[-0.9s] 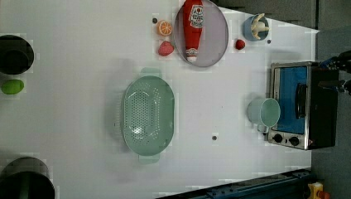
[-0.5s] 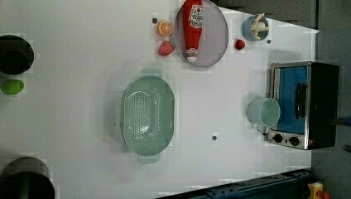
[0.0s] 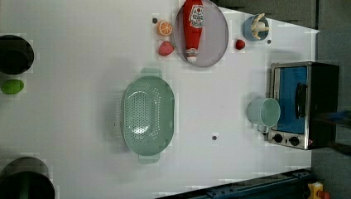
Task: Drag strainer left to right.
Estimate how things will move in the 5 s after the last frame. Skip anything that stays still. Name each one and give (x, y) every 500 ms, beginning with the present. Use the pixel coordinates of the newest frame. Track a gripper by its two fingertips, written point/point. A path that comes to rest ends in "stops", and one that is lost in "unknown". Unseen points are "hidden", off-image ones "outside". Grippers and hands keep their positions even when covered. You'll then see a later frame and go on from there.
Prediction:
green oval strainer: (148, 115) (148, 115) (148, 115) (148, 115) (151, 114) (152, 113) (154, 112) (171, 114) (189, 112) (205, 107) (215, 108)
black robot gripper: (312, 117)/(310, 145) (188, 120)/(207, 146) (164, 107)/(173, 137) (152, 106)/(158, 134) (149, 106)/(154, 130) (151, 103)/(155, 127) (162, 96)/(165, 122) (180, 96)/(182, 122) (196, 95)/(198, 119) (212, 91)/(213, 114) (221, 90)/(223, 113)

